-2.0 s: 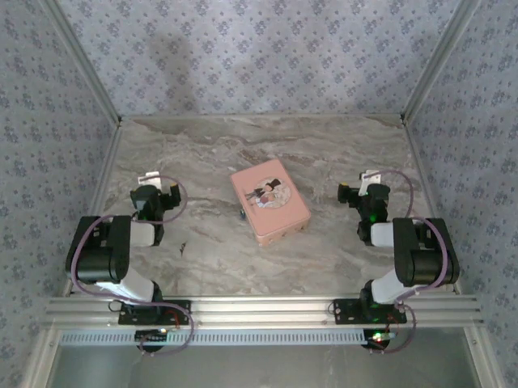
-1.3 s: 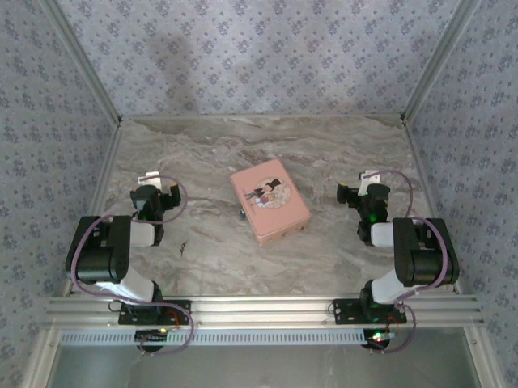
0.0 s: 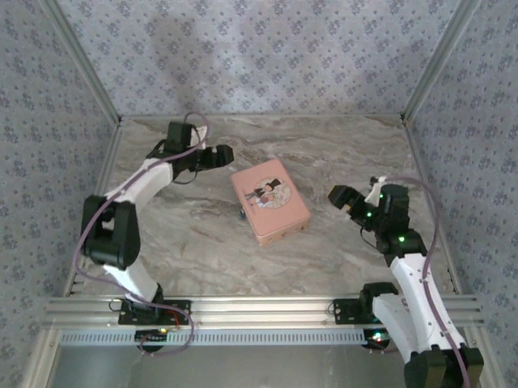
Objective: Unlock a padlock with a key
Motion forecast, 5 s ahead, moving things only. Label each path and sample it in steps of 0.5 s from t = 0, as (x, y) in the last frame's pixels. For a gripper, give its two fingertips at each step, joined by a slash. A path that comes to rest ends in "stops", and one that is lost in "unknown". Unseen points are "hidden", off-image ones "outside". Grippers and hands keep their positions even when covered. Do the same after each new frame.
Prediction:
small blue padlock: (242, 213) (242, 213) (242, 213) (245, 217) (251, 223) (262, 225) (270, 218) (270, 217) (270, 217) hidden hidden
robot's left gripper: (216, 159)/(234, 155) (250, 167)/(264, 165) (240, 167)/(257, 166) (242, 170)/(257, 169) (228, 188)/(244, 187) (227, 202)/(244, 200) (233, 195)/(250, 192) (232, 194)/(251, 191) (204, 193)/(224, 189) (169, 230)/(188, 222) (172, 242)/(184, 237)
robot's right gripper: (331, 188)/(347, 200) (298, 222)/(314, 231) (288, 217)/(305, 226) (285, 213)/(302, 223) (288, 191)/(305, 202) (286, 174)/(300, 181) (290, 163)/(304, 170) (291, 161)/(307, 171) (300, 160)/(317, 166) (266, 207)/(280, 202) (244, 238)/(257, 229)

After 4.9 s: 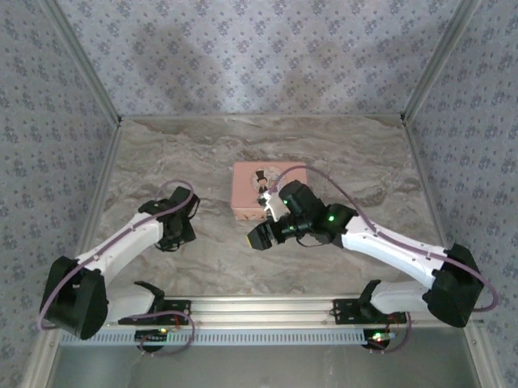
small keys on a ring: (183, 248) (183, 248) (183, 248) hidden (231, 200) (265, 195) (266, 194) (267, 193) (270, 180) (275, 164) (275, 161)
robot's left gripper: (170, 241)/(185, 235) (175, 245)/(185, 241) (181, 243)/(181, 243) (194, 224)/(194, 224) (234, 194)/(234, 194) (261, 196)/(261, 196) (264, 197)/(264, 197) (264, 197)/(264, 197) (258, 191)/(268, 192) (241, 183)/(257, 186) (252, 169)/(263, 175)
robot's right gripper: (245, 237)/(258, 228) (244, 234)/(258, 225) (244, 233)/(258, 224) (254, 220)/(269, 213) (278, 192)/(290, 192) (270, 191)/(277, 193) (265, 191)/(271, 192) (265, 189)/(268, 190) (269, 177)/(269, 177) (278, 147)/(279, 147) (275, 153)/(275, 154)

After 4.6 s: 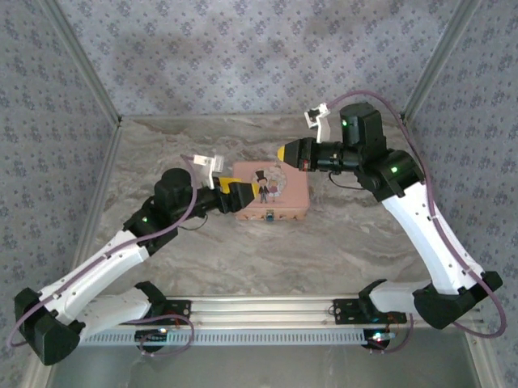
small keys on a ring: (276, 161) (275, 161) (273, 161) (272, 162) (275, 161) (277, 162) (285, 173) (292, 196) (293, 203) (293, 206) (297, 197)
robot's left gripper: (241, 180)/(257, 184) (258, 167)/(267, 174) (273, 164)/(277, 172) (275, 168)/(277, 172) (275, 169)/(275, 169) (275, 170)/(275, 170) (282, 172)/(282, 172) (288, 202)/(288, 202) (291, 205)/(291, 205) (290, 207)/(290, 207) (271, 187)/(279, 184)
robot's right gripper: (278, 149)/(278, 149) (274, 154)/(274, 154) (270, 151)/(270, 152) (275, 147)/(275, 147) (278, 145)/(279, 145) (280, 145)/(280, 145) (309, 160)/(313, 162) (304, 182)/(307, 182) (293, 194)/(294, 193) (291, 198)/(291, 198) (298, 188)/(299, 188)

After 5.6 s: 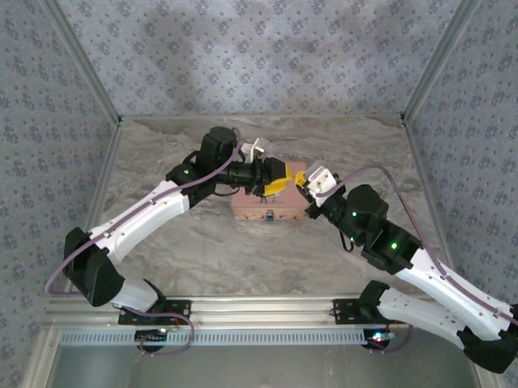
small keys on a ring: (297, 179) (299, 176) (299, 174) (295, 175) (289, 174) (282, 168) (283, 164) stops
robot's left gripper: (287, 184)/(293, 176) (295, 179)/(300, 169) (297, 175)/(301, 164) (300, 174)/(302, 168) (300, 170)/(300, 170) (281, 160)/(281, 160) (282, 158)/(282, 158) (288, 155)/(288, 155) (286, 152)/(286, 152) stops
robot's right gripper: (298, 172)/(298, 171) (302, 169)/(303, 169) (301, 170)/(301, 170) (291, 174)/(291, 173) (287, 180)/(291, 176) (302, 178)/(316, 170) (287, 167)/(291, 166) (288, 160)/(288, 160) (286, 160)/(286, 160) stops

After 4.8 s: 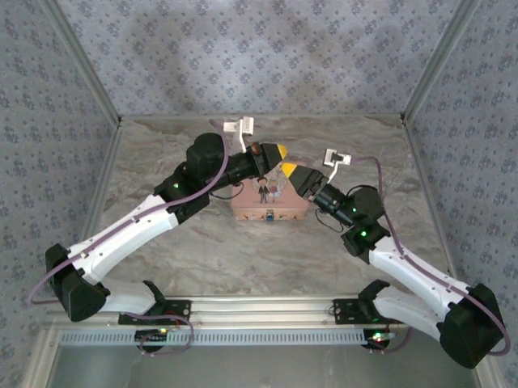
small keys on a ring: (285, 161) (286, 161) (286, 160) (285, 166) (285, 171) (284, 171) (283, 171) (283, 171) (290, 171) (311, 175) hidden
robot's left gripper: (285, 149)/(285, 149) (288, 149)/(288, 149) (288, 148)/(288, 148) (277, 156)/(285, 153) (285, 163)/(286, 163) (285, 163)/(285, 163) (285, 158)/(285, 158) (284, 157)/(284, 157) (277, 161)/(284, 158) (239, 204)/(259, 198) (237, 217)/(259, 213)
robot's right gripper: (285, 163)/(284, 164) (285, 161)/(283, 161) (285, 159)/(285, 159) (293, 163)/(293, 163) (288, 169)/(288, 169) (290, 169)/(290, 167) (288, 168)/(288, 168) (286, 167)/(286, 167) (289, 168)/(289, 168) (320, 168)/(320, 168) (325, 165)/(326, 165)

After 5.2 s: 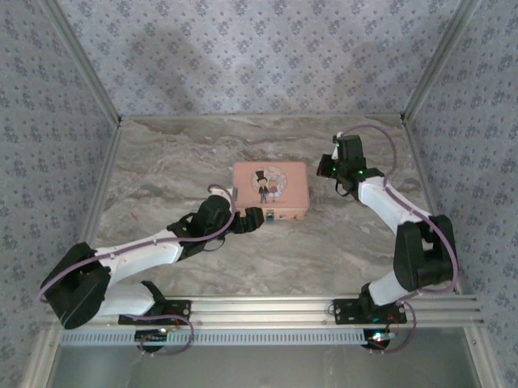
robot's left gripper: (238, 214)/(261, 211) (232, 205)/(255, 201) (232, 203)/(254, 199) (234, 217)/(256, 217) (248, 216)/(269, 220) (263, 215)/(282, 220) (271, 217)/(288, 224) (268, 214)/(286, 221) (272, 216)/(285, 222) (265, 211)/(282, 216) (265, 215)/(278, 220)
robot's right gripper: (324, 157)/(324, 157) (308, 141)/(309, 141) (298, 151)/(299, 151) (296, 154)/(296, 154) (292, 155)/(292, 155) (294, 153)/(294, 152) (293, 153)/(294, 153) (293, 153)/(293, 153) (293, 153)/(294, 153) (292, 153)/(293, 153) (289, 154)/(290, 154)

